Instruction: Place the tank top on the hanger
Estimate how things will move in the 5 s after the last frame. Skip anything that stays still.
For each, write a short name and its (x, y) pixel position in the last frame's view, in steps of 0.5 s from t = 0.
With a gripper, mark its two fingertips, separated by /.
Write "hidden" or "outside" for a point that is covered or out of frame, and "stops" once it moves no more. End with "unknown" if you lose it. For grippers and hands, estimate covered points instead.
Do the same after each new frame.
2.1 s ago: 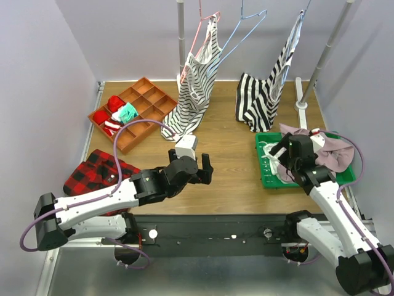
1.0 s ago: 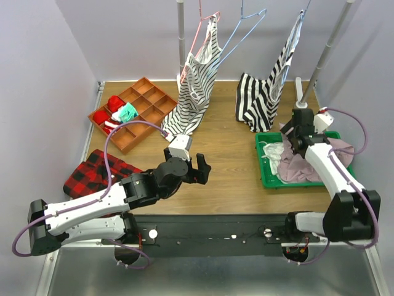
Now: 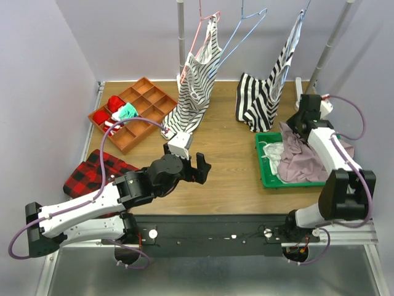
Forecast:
mauve pink tank top: (311, 154) (301, 133) (263, 96) (227, 129) (215, 158) (215, 160) (214, 160) (203, 190) (204, 192) (205, 194) (194, 186)
robot's left gripper: (189, 158)/(210, 165) (195, 151)/(215, 159) (189, 138)/(210, 143) (179, 146)/(199, 148) (178, 162)/(196, 163) (186, 157)/(204, 156) (169, 148)/(186, 144) (168, 146)/(184, 142) (175, 156)/(188, 154) (173, 158)/(186, 155) (156, 149)/(169, 144)
robot's right gripper: (292, 124)/(292, 124) (310, 68)/(310, 68) (299, 14)/(299, 14) (218, 68)/(218, 68) (186, 116)/(198, 117) (213, 146)/(227, 146) (208, 149)/(208, 149) (206, 198)/(212, 196) (216, 167)/(230, 167) (207, 152)/(215, 152) (181, 121)/(181, 121)

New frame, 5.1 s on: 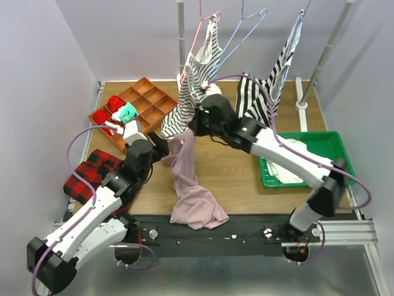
mauve pink tank top: (192, 184) (199, 194) (199, 194) (199, 193) (197, 176) (190, 121) (191, 128) (196, 157) stops
robot's left gripper: (152, 146)/(166, 141) (159, 157)/(170, 153) (167, 179)/(178, 177) (177, 176)/(178, 176) (174, 139)/(174, 139) (147, 77)/(147, 77) (163, 123)/(163, 123) (177, 163)/(177, 163) (175, 150)/(187, 147) (173, 145)/(186, 143) (172, 145)/(186, 143)
robot's right gripper: (191, 125)/(191, 125) (229, 171)/(229, 171) (226, 169)/(226, 169) (225, 168)/(225, 168) (214, 130)/(214, 130) (224, 57)/(224, 57) (226, 119)/(227, 119) (224, 161)/(240, 159) (212, 73)/(233, 78) (213, 55)/(233, 60) (224, 62)/(242, 67)

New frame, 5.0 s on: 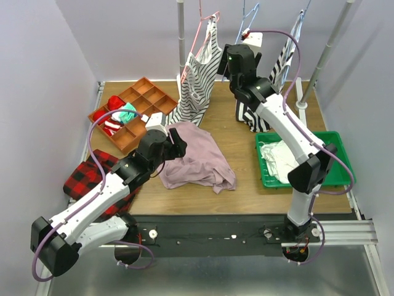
light blue wire hanger: (241, 38) (241, 40) (245, 41) (242, 41) (244, 40) (249, 39) (251, 42) (238, 90) (227, 132) (223, 145) (226, 145)
robot's left gripper: (172, 145)/(186, 143) (171, 144)/(184, 142) (170, 143)/(183, 142) (168, 142)/(182, 141) (168, 142)/(182, 141) (169, 142)/(182, 141) (169, 147)/(182, 145) (161, 166)/(172, 162) (163, 169)/(169, 167) (165, 157)/(165, 157) (168, 143)/(168, 143)
robot's right gripper: (225, 62)/(243, 67) (238, 58)/(249, 61) (243, 50)/(251, 52) (238, 54)/(242, 54) (242, 55)/(242, 55) (247, 49)/(247, 49) (250, 57)/(250, 57) (245, 112)/(245, 112) (234, 150)/(234, 150) (233, 165)/(233, 165) (237, 163)/(237, 163)

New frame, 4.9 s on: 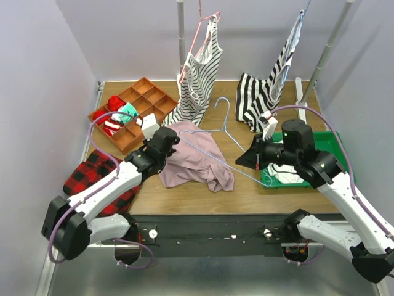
light blue wire hanger: (225, 142) (228, 155) (229, 159) (226, 160) (224, 160) (221, 155) (219, 155) (217, 154) (208, 156) (195, 157) (188, 155)
robot's left gripper: (166, 144)/(166, 144) (162, 145)/(171, 141) (159, 166)/(166, 164) (164, 170)/(173, 169) (170, 157)/(180, 155) (170, 155)/(180, 153) (168, 153)/(177, 151) (174, 148)/(174, 148) (174, 143)/(174, 143) (171, 146)/(171, 146) (165, 150)/(176, 150)
robot's right gripper: (236, 161)/(236, 161) (239, 173)/(239, 173) (240, 177)/(240, 177) (238, 177)/(238, 177) (235, 178)/(235, 178) (231, 173)/(231, 173) (227, 171)/(227, 171) (226, 171)/(226, 171) (218, 170)/(218, 170) (199, 174)/(199, 174) (194, 168)/(194, 168)

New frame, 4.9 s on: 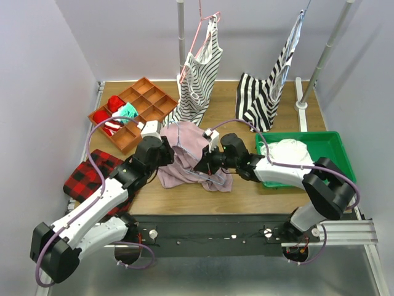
light blue wire hanger: (188, 155) (187, 155) (187, 154) (188, 154) (186, 156) (184, 156) (184, 154) (183, 153) (182, 151) stops
robot's left gripper: (165, 151)/(173, 151) (172, 146)/(183, 146) (176, 137)/(183, 137) (181, 137)/(181, 137) (177, 139)/(177, 139) (175, 139)/(175, 139) (173, 138)/(173, 138) (169, 138)/(169, 138) stops
robot's right gripper: (194, 168)/(194, 168) (194, 168)/(194, 168) (193, 168)/(193, 168) (200, 160)/(208, 155) (222, 174)/(230, 173) (213, 181)/(219, 179) (238, 165)/(238, 165) (237, 167)/(246, 167) (220, 162)/(230, 164) (214, 153)/(221, 158) (220, 157)/(220, 157)

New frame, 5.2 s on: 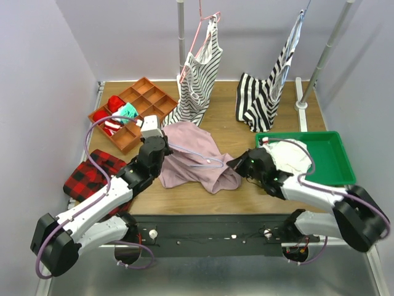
mauve pink tank top: (198, 158) (198, 158) (197, 158) (196, 157) (196, 155) (194, 145) (194, 130) (200, 124) (204, 145) (207, 150) (209, 154)
light blue wire hanger: (182, 147) (184, 145) (186, 143) (188, 140) (194, 138) (195, 126) (199, 109) (207, 98) (210, 118) (217, 122) (224, 126)
robot's left gripper: (165, 136)/(165, 136) (166, 133)/(166, 133) (167, 133)/(167, 133) (171, 129)/(171, 129) (183, 122)/(183, 122) (192, 110)/(192, 110) (200, 72)/(200, 72) (222, 75)/(222, 75) (221, 96)/(221, 96) (223, 94)/(223, 94) (230, 96)/(233, 97)
robot's right gripper: (228, 162)/(228, 162) (234, 165)/(234, 165) (233, 154)/(233, 154) (221, 151)/(221, 151) (221, 145)/(221, 145) (226, 139)/(230, 137) (250, 118)/(257, 116) (256, 95)/(264, 92) (233, 130)/(242, 125) (233, 135)/(239, 132) (243, 141)/(243, 141)

